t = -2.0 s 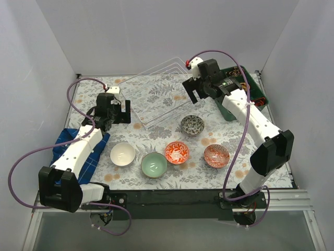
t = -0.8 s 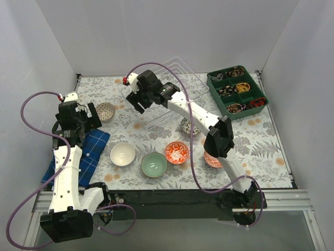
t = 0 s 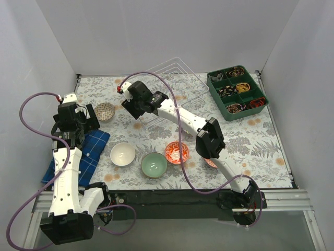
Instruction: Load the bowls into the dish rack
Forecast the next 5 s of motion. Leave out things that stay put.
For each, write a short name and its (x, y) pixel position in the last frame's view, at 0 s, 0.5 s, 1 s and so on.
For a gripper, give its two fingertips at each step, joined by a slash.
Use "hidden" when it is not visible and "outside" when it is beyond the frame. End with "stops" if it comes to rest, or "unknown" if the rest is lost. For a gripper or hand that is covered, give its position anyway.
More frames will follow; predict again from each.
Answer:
white wire dish rack: (162, 93) (162, 93) (156, 94) (153, 101) (150, 106) (151, 102) (160, 98) (163, 97) stops
black and white leaf-patterned bowl: (192, 125) (192, 125) (192, 125) (192, 125) (192, 125) (192, 125) (197, 126) hidden hidden (202, 125) (202, 125)
robot's left gripper: (72, 129)/(93, 121) (71, 129)/(92, 122) (69, 127)/(91, 120) (72, 126)/(95, 121) (77, 124)/(100, 121) (83, 122)/(104, 120) (89, 121)/(109, 119) (92, 119)/(111, 118) (92, 117)/(112, 117) (94, 113)/(113, 112) (95, 114)/(114, 113)
robot's right gripper: (133, 115)/(139, 108) (135, 114)/(136, 114) (143, 119)/(143, 119) (160, 124)/(160, 124) (162, 133)/(162, 133) (166, 128)/(166, 128) (172, 123)/(172, 123) (176, 121)/(176, 121) (178, 125)/(178, 117) (189, 124)/(195, 110) (203, 148)/(213, 141)

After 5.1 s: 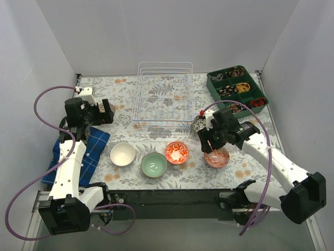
blue zigzag bowl with red patterned inside: (217, 156) (217, 156) (217, 156) (217, 156) (217, 156) (224, 152) (217, 125) (195, 88) (168, 88) (163, 96) (161, 98)
robot's left gripper: (94, 114)/(113, 113) (93, 114)/(112, 113) (93, 116)/(112, 114) (92, 116)/(112, 114) (92, 117)/(112, 115) (92, 112)/(112, 111) (98, 104)/(117, 104) (111, 95)/(127, 97) (118, 98)/(132, 99) (118, 98)/(133, 101) (119, 100)/(134, 102)
robot's right gripper: (202, 150)/(212, 144) (204, 150)/(212, 148) (206, 149)/(214, 149) (203, 150)/(210, 149) (203, 153)/(209, 152) (213, 152)/(213, 152) (220, 128)/(220, 128) (190, 87)/(190, 87) (168, 87)/(168, 87) (163, 92)/(163, 92) (163, 95)/(163, 95)

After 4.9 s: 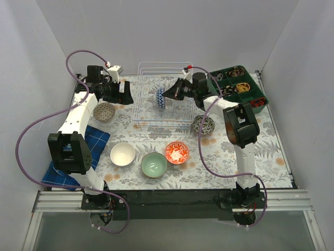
blue zigzag bowl with red patterned inside: (161, 98) (163, 98) (165, 98) (167, 98) (167, 98) (167, 98) (164, 96) (159, 98) (158, 99) (165, 100) (169, 105)
robot's left gripper: (119, 99)/(134, 102) (122, 102)/(137, 105) (122, 102)/(137, 106) (125, 101)/(139, 104) (137, 91)/(148, 92) (139, 97)/(152, 100) (137, 99)/(150, 102) (136, 102)/(149, 105) (135, 99)/(148, 103) (138, 99)/(149, 102) (140, 96)/(151, 98)
robot's right gripper: (163, 94)/(163, 94) (166, 95)/(166, 95) (172, 97)/(175, 99) (179, 90)/(184, 91) (173, 95)/(179, 94) (169, 98)/(172, 98) (165, 96)/(165, 96) (159, 93)/(159, 93) (159, 96)/(159, 96) (170, 98)/(171, 99) (177, 93)/(182, 93)

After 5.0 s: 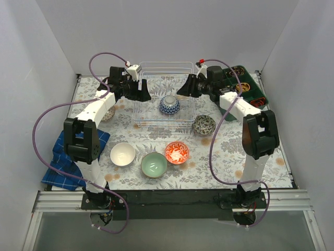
orange and white floral bowl: (177, 153) (177, 153) (177, 153) (178, 153) (177, 153) (176, 153) (176, 153) (176, 153) (179, 147) (176, 131) (171, 111)
robot's left gripper: (140, 96)/(151, 98) (127, 91)/(143, 95) (114, 107)/(131, 110) (112, 107)/(129, 110) (113, 108)/(130, 111) (114, 109)/(131, 112) (114, 109)/(131, 111) (113, 108)/(130, 110) (113, 109)/(130, 111) (122, 94)/(138, 97) (138, 90)/(139, 90)
robot's right gripper: (177, 92)/(182, 93) (191, 112)/(196, 106) (179, 155)/(177, 147) (181, 163)/(177, 156) (184, 166)/(180, 159) (182, 164)/(179, 157) (184, 167)/(181, 161) (181, 164)/(180, 161) (181, 161)/(181, 161) (172, 117)/(172, 117) (176, 90)/(176, 90)

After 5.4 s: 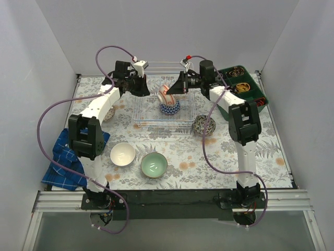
blue zigzag bowl with red patterned inside: (170, 105) (170, 105) (172, 105) (175, 105) (178, 105) (181, 105) (181, 104) (182, 104) (182, 108) (182, 110) (182, 111)
orange and white floral bowl: (166, 95) (159, 96) (159, 98) (159, 99) (161, 99) (163, 99) (165, 98) (165, 97) (167, 98) (167, 99) (163, 101)
robot's left gripper: (149, 93)/(150, 94) (148, 98)/(149, 98) (150, 100)/(151, 100) (151, 103)/(152, 104) (154, 107)/(155, 107) (155, 105)/(156, 105) (156, 99)/(156, 99) (155, 98)/(156, 99) (156, 97)/(156, 97) (148, 94)/(148, 94) (145, 89)/(146, 90)
robot's right gripper: (166, 92)/(166, 92) (159, 94)/(159, 94) (159, 95)/(159, 95) (159, 98)/(159, 98) (162, 98)/(163, 98) (165, 92)/(167, 93) (166, 89)/(169, 87) (165, 95)/(168, 90) (165, 96)/(165, 96) (161, 90)/(161, 90) (162, 92)/(162, 92)

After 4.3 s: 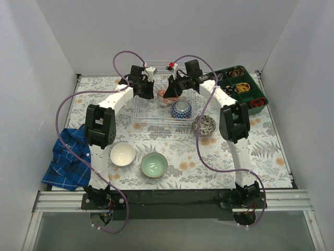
orange and white floral bowl: (168, 98) (164, 100) (163, 102) (164, 106) (168, 108) (173, 107) (179, 107) (182, 108) stops
robot's left gripper: (153, 97)/(154, 97) (144, 86)/(145, 86) (150, 95)/(151, 95) (157, 102)/(158, 102) (159, 105)/(160, 105) (164, 108)/(165, 108) (170, 104)/(171, 105) (177, 101)/(177, 102) (185, 101)/(185, 102) (168, 85)/(182, 91) (95, 93)/(114, 93)
robot's right gripper: (164, 96)/(164, 96) (162, 94)/(162, 94) (164, 90)/(164, 90) (166, 97)/(166, 97) (169, 98)/(169, 98) (180, 97)/(182, 99) (190, 91)/(193, 93) (200, 90)/(203, 92) (210, 97)/(214, 96) (207, 115)/(211, 110) (161, 142)/(160, 132)

